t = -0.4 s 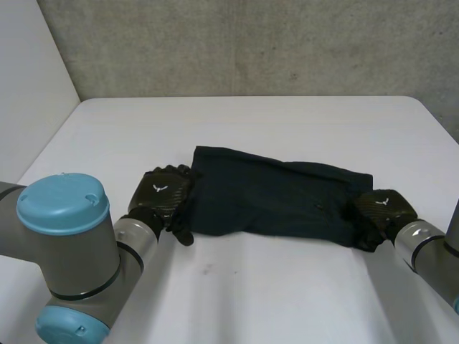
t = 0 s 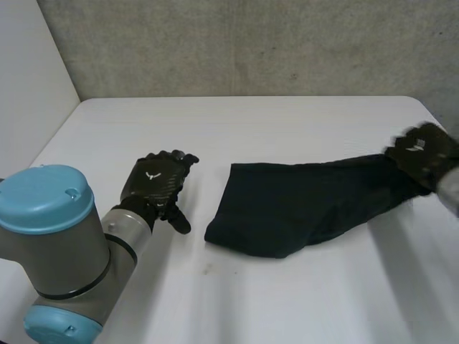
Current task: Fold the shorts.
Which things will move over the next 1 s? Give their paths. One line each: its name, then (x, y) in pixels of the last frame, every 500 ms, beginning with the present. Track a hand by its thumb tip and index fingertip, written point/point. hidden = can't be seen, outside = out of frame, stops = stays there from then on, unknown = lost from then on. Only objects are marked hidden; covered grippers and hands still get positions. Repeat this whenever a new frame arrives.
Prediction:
dark shorts: (305, 203) (255, 211) (259, 213)
left black-gloved robot hand: (186, 229)/(196, 160) (171, 176)/(176, 101) (234, 206)/(250, 145)
right black-gloved robot hand: (402, 176)/(387, 153) (244, 244)/(191, 203) (302, 214)/(285, 161)

